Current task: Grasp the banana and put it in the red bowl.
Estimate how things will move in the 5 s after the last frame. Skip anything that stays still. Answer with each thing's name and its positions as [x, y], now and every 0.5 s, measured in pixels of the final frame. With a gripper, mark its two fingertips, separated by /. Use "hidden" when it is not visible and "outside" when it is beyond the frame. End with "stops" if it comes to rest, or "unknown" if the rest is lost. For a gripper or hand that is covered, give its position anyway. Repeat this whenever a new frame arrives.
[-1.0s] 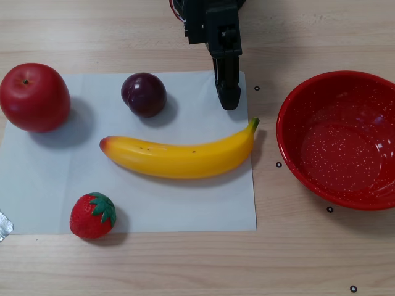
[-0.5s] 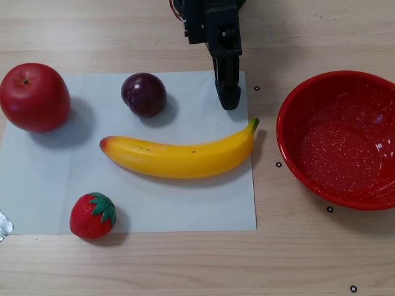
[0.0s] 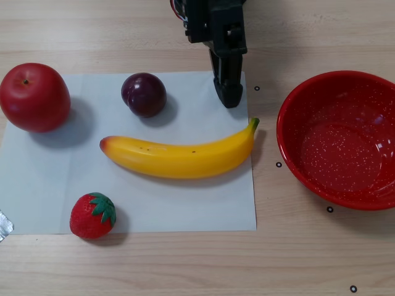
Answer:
yellow banana: [181, 158] [181, 158] [181, 158] [181, 158] [181, 158] [181, 158] [181, 158] [181, 158] [181, 158] [178, 131] [172, 84]
black robot gripper: [231, 106]/[227, 102] [218, 78]/[215, 73] [197, 65]/[197, 60] [181, 97]/[183, 91] [180, 135]/[180, 116] [188, 170]/[185, 130] [194, 198]/[188, 142] [192, 197]/[188, 143] [191, 196]/[187, 144] [189, 168]/[186, 123] [185, 122]/[184, 86]

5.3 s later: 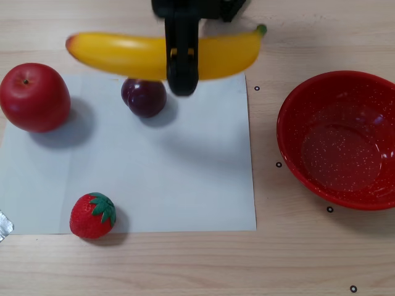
yellow banana: [168, 56] [267, 46] [336, 63] [354, 115] [359, 140] stops
black robot gripper: [183, 94]/[183, 65] [295, 75]/[271, 44] [370, 87]/[330, 53] [382, 124]/[338, 90] [384, 123]/[337, 93] [352, 111]/[320, 90] [281, 102]/[269, 92] [246, 113]/[241, 107] [234, 130]/[231, 124] [225, 121]/[224, 116] [221, 112]/[220, 107]

